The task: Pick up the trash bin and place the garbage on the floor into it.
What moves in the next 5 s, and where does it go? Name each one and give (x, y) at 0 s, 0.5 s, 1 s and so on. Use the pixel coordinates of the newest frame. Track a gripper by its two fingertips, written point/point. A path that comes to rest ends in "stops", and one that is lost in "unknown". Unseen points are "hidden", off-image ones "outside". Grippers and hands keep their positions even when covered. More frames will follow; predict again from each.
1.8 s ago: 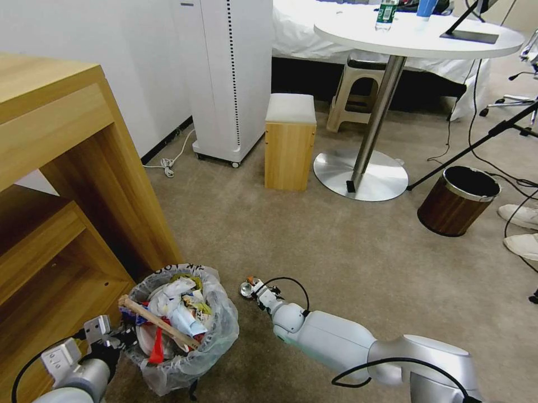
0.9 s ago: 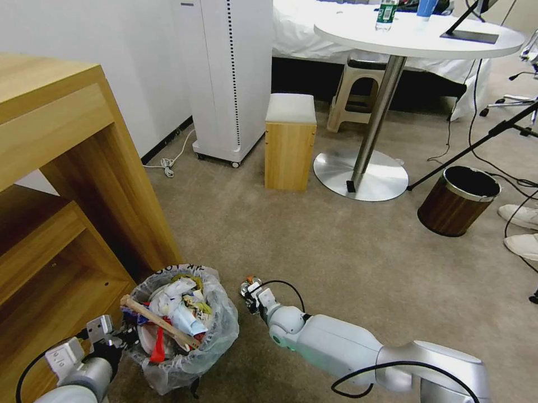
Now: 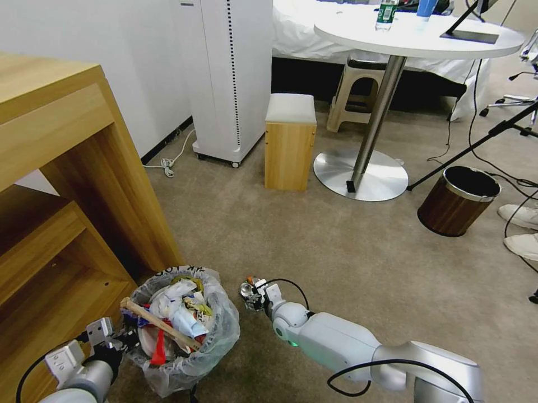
orange soda can: (249, 287) (248, 288) (247, 289) (246, 289) (246, 289) (247, 288) (251, 283) (257, 260) (226, 230) (167, 266) (163, 293)
robot's right gripper: (266, 287)/(245, 298) (258, 286)/(244, 292) (254, 287)/(241, 293) (256, 293)/(240, 301) (258, 291)/(242, 298) (250, 293)/(245, 295) (249, 297)/(247, 298) (261, 269)/(259, 269) (210, 237)/(209, 237) (157, 300)/(155, 301) (163, 313)/(162, 314)

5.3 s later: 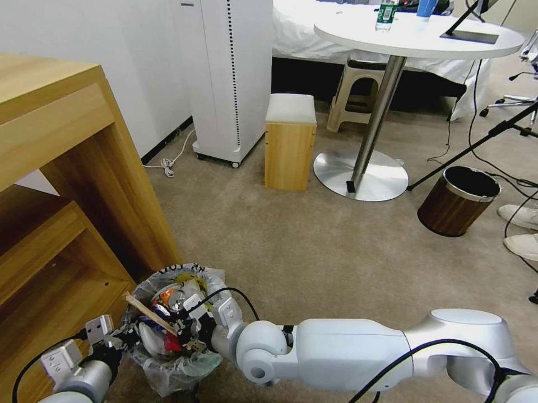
trash bin with plastic liner: (180, 328) (181, 331) (181, 333) stops
robot's left gripper: (139, 318)/(139, 318) (137, 319)/(137, 319) (137, 324)/(137, 324) (135, 323)/(135, 323) (142, 331)/(143, 331) (138, 334)/(139, 334) (129, 337)/(140, 331) (96, 317)/(132, 304) (76, 288)/(128, 278) (75, 298)/(129, 288) (86, 297)/(137, 288)
robot's right gripper: (170, 317)/(168, 318) (179, 301)/(163, 314) (179, 276)/(143, 302) (251, 172)/(217, 182) (344, 158)/(311, 158) (346, 164)/(313, 164) (345, 167)/(312, 166) (352, 168)/(319, 167) (465, 135)/(422, 126) (513, 199)/(460, 189) (451, 239)/(408, 231)

